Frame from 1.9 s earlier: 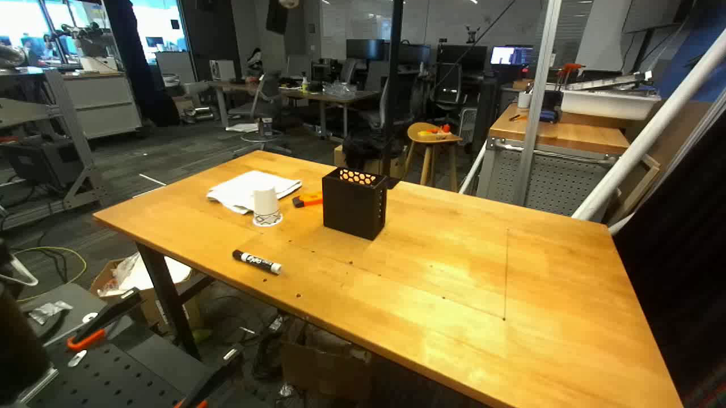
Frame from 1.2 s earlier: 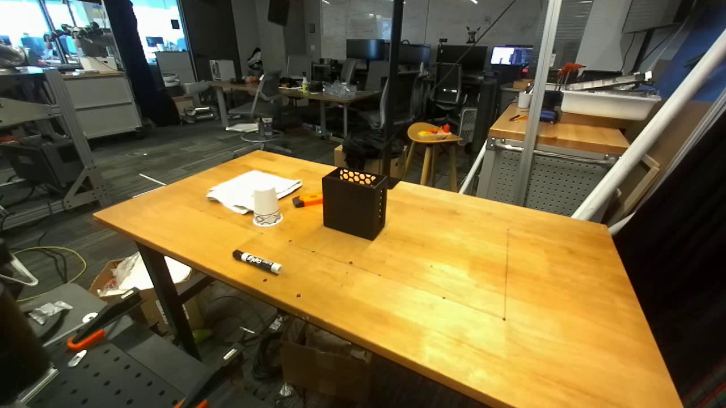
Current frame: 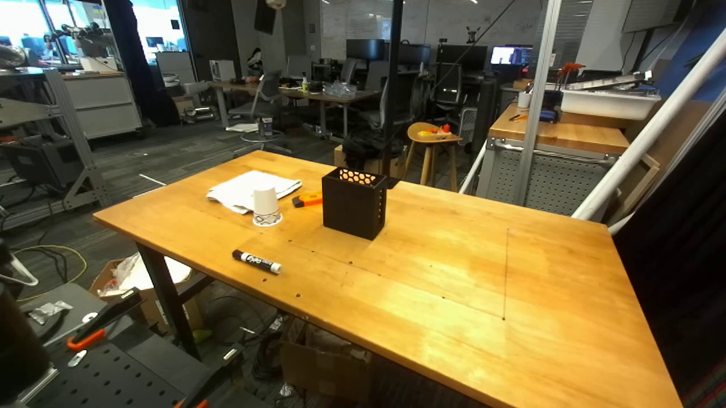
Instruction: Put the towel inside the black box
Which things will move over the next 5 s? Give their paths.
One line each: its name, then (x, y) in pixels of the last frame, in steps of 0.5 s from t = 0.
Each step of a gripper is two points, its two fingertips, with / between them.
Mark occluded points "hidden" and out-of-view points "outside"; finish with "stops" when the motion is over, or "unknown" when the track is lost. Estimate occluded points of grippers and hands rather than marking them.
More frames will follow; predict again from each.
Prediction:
white towel: (253, 190) (253, 190) (253, 190) (253, 190) (253, 190) (253, 190) (253, 190) (253, 192) (248, 194) (236, 194) (221, 181)
gripper: (263, 29)/(201, 12) (208, 34)/(158, 20) (208, 60)/(161, 52) (230, 82)/(187, 81) (240, 113)/(202, 116) (257, 137)/(224, 143) (261, 168)/(231, 174) (265, 194)/(235, 199) (253, 197)/(236, 200) (228, 184)/(225, 184) (216, 163)/(213, 163)

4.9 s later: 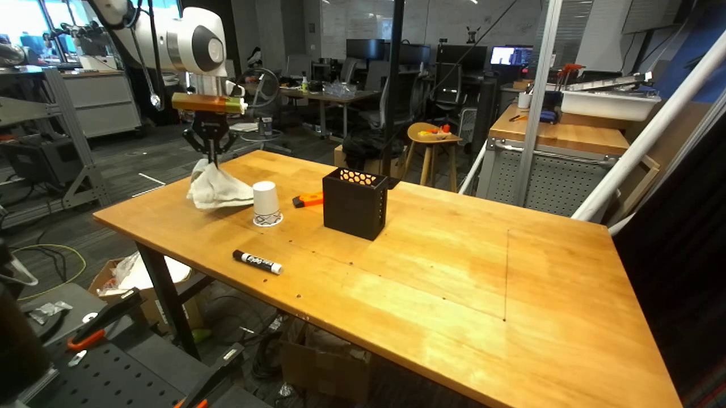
white towel: (219, 187) (232, 145) (282, 126) (328, 131) (347, 150) (358, 173) (354, 178) (347, 179) (341, 179) stops
black perforated box: (354, 203) (354, 203) (354, 203) (354, 203) (354, 203) (354, 203) (348, 204) (341, 205) (335, 206) stops
gripper: (217, 168)/(214, 168) (225, 117)/(221, 117) (286, 95)/(283, 95) (338, 99)/(335, 99) (353, 123)/(350, 123) (354, 155)/(351, 155) (357, 178)/(353, 178) (342, 192)/(338, 192) (331, 192)/(328, 192) (337, 179)/(327, 178) (335, 139)/(311, 138)

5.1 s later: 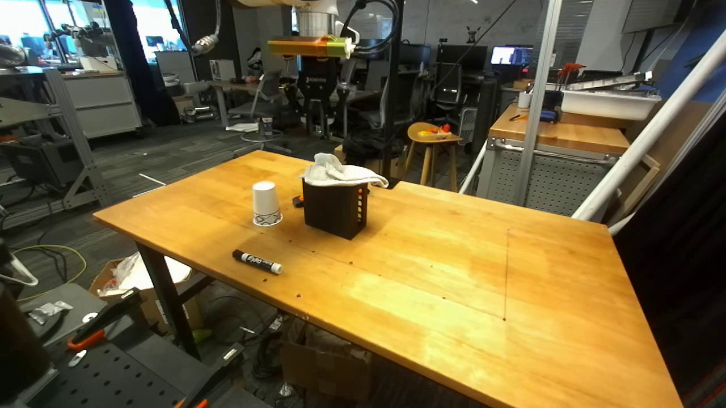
gripper: (329, 136)/(311, 135) (321, 138)/(320, 138) (328, 148)/(328, 148) (338, 176)/(337, 176) (339, 194)/(339, 194) (332, 207)/(332, 207) (324, 196)/(324, 196) (321, 156)/(320, 156) (310, 162)/(310, 162) (295, 169)/(294, 169) (287, 170)/(286, 170)

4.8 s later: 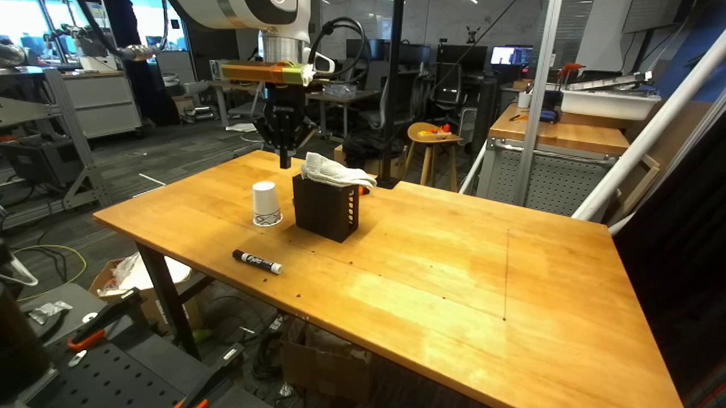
white towel: (335, 176) (335, 176) (335, 176) (336, 176) (337, 177) (338, 179) (339, 180) (336, 181) (324, 185) (316, 185) (313, 182)
black perforated box: (326, 205) (326, 205) (326, 205) (326, 205) (326, 205) (326, 205) (325, 205) (323, 205) (310, 209) (303, 209) (303, 209)
gripper: (288, 169)/(287, 169) (290, 172)/(290, 172) (298, 173)/(298, 172) (308, 173)/(308, 173) (318, 173)/(318, 173) (319, 182)/(319, 182) (322, 184)/(322, 184) (315, 191)/(315, 191) (300, 200)/(300, 200) (292, 196)/(291, 196) (300, 162)/(300, 162)

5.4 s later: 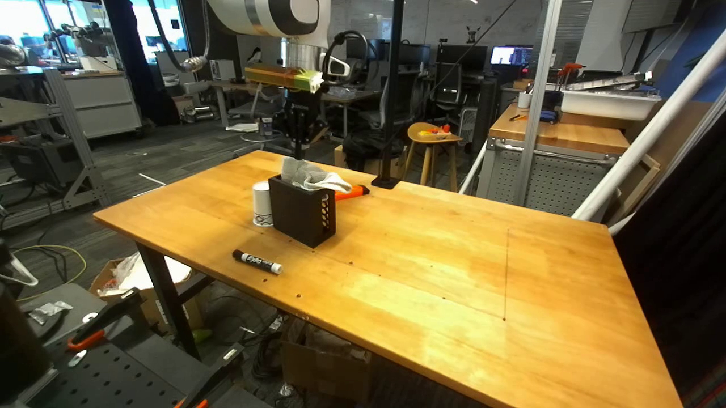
gripper: (302, 160)/(301, 160) (307, 166)/(307, 166) (300, 186)/(300, 186) (301, 191)/(300, 191) (300, 202)/(299, 201) (300, 211)/(299, 211) (298, 206)/(298, 206) (306, 165)/(305, 165) (326, 159)/(321, 158) (341, 165)/(314, 162) (350, 175)/(312, 171)

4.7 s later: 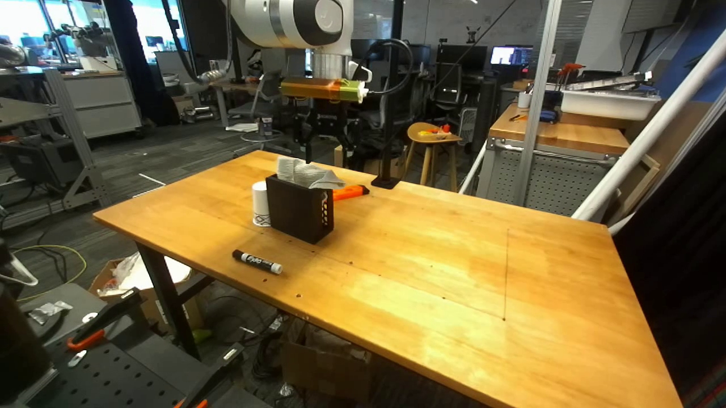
white towel: (306, 179) (306, 179) (305, 179) (300, 178) (292, 176) (287, 174) (284, 173) (274, 174) (268, 176) (265, 178) (265, 183)
black perforated box: (299, 206) (299, 206) (299, 206) (295, 205) (288, 204) (283, 202) (283, 202) (278, 202) (273, 202) stops
white paper cup: (267, 205) (267, 205) (267, 205) (263, 204) (257, 202) (253, 201) (252, 200) (249, 200) (245, 199) stops
gripper: (345, 168)/(312, 165) (348, 179)/(315, 175) (336, 180)/(325, 179) (326, 176)/(323, 176) (314, 174)/(311, 174) (312, 163)/(310, 164) (309, 162)/(307, 163) (283, 170)/(281, 170) (264, 170)/(262, 170) (275, 180)/(273, 180) (271, 186)/(269, 186)

